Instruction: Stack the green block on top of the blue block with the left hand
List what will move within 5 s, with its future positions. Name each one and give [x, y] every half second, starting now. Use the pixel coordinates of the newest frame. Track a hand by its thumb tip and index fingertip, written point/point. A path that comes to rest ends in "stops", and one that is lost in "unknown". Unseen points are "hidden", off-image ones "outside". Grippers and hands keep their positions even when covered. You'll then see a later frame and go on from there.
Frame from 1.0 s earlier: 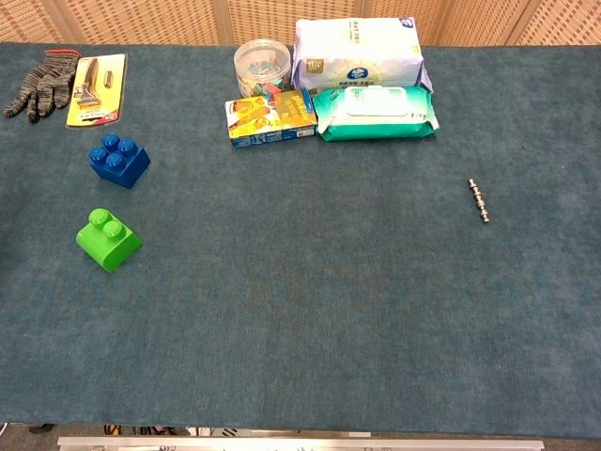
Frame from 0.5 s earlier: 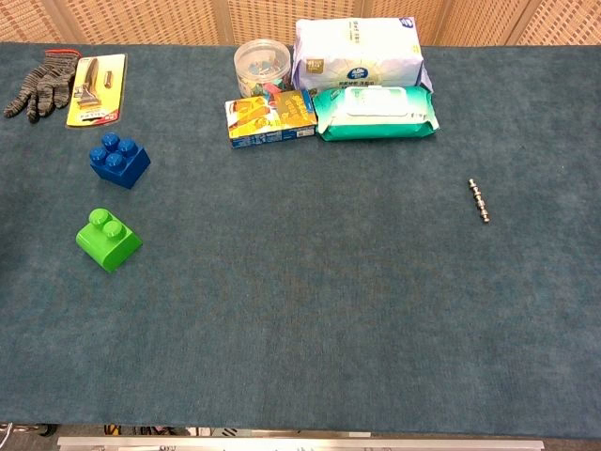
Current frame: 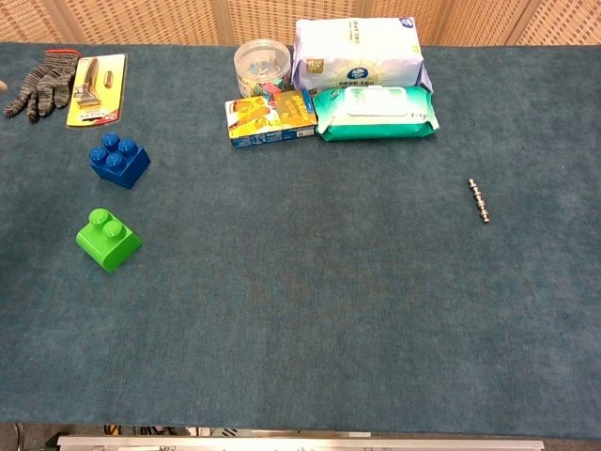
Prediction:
green block: [109, 241] [109, 241] [109, 241] [109, 241] [109, 241] [100, 248] [98, 249] [98, 243] [90, 212] [95, 165] [116, 129]
left robot hand: [0, 164]/[5, 86] [36, 202]/[71, 126] [59, 237]/[111, 168] [73, 255]/[128, 194] [83, 261]/[138, 206] [63, 270]/[110, 223] [70, 271]/[114, 225] [74, 260]/[109, 220] [68, 230]/[100, 189] [71, 183]/[104, 140] [92, 144]/[125, 103]

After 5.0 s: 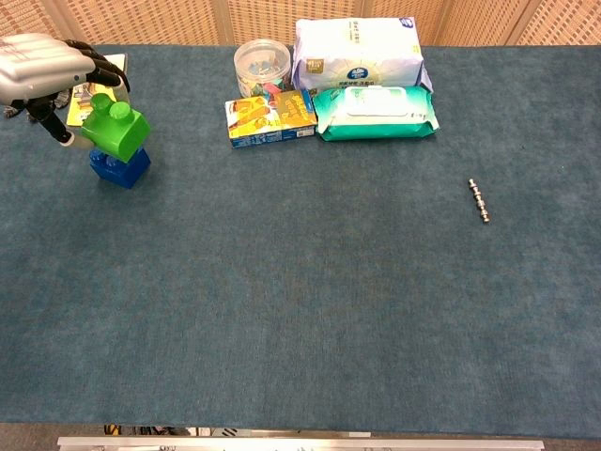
green block: [116, 129] [114, 131] [103, 129] [100, 132] [101, 135] [104, 137] [106, 139] [108, 142] [110, 145] stops
left robot hand: [92, 144]/[125, 103] [91, 142]/[126, 106] [81, 142]/[114, 105] [79, 146]/[109, 107] [80, 149]/[110, 111] [83, 151]/[113, 113] [84, 153]/[114, 114] [87, 156]/[116, 117] [89, 159]/[118, 120] [90, 160]/[118, 121] [86, 148]/[131, 89]

